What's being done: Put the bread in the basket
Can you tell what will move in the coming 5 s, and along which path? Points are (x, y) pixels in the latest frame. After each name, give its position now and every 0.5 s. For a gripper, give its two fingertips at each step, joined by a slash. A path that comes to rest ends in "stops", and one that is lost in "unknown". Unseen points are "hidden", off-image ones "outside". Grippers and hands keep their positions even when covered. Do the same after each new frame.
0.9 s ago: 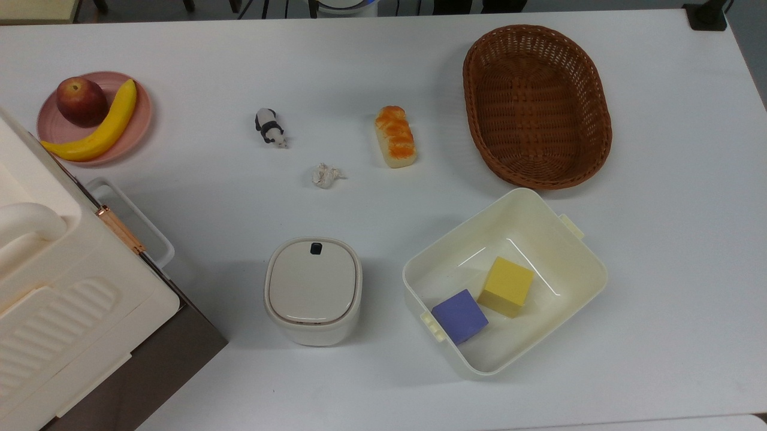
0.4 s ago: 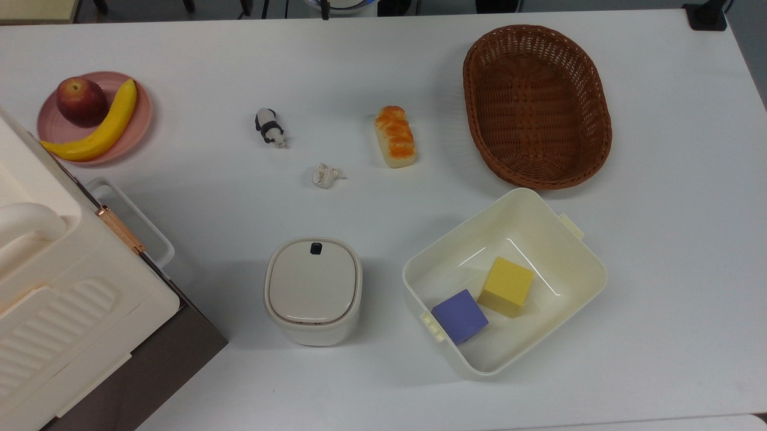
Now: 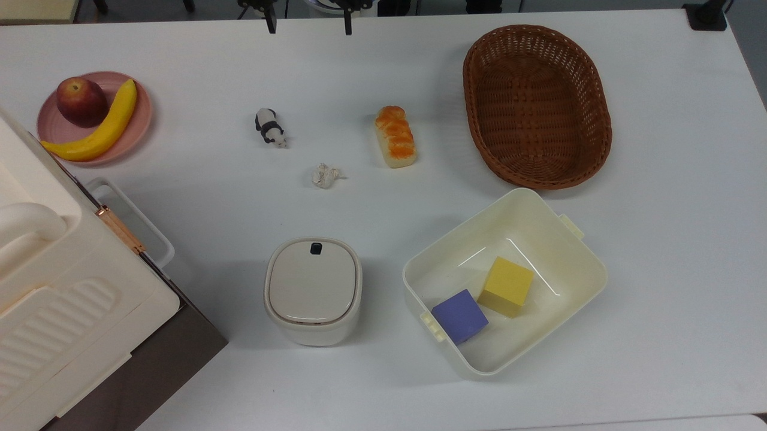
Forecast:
bread roll: (395, 136) (395, 136) (395, 136) (395, 136) (395, 136) (395, 136) (395, 136) (395, 137) (395, 139) (394, 137) (417, 112)
gripper: (276, 30)/(344, 32) (306, 54)/(372, 53) (332, 68)/(396, 68) (331, 68)/(395, 67) (337, 71)/(400, 70) (367, 123)/(422, 119) (363, 122)/(412, 119) (373, 131)/(419, 126) (376, 135)/(408, 131) (388, 139)/(399, 137) (404, 108)/(411, 107)

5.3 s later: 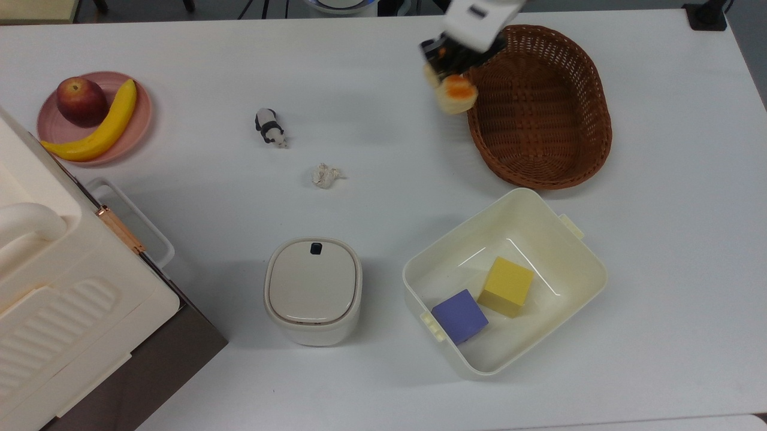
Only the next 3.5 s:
bread roll: (449, 85) (507, 69) (541, 87) (539, 121) stops
gripper: (443, 81)/(451, 80) (501, 65)/(509, 63) (529, 77)/(555, 68) (528, 74)/(574, 60) (442, 60)/(500, 58) (308, 20)/(375, 28) (258, 5)/(324, 12) (274, 3)/(340, 3)

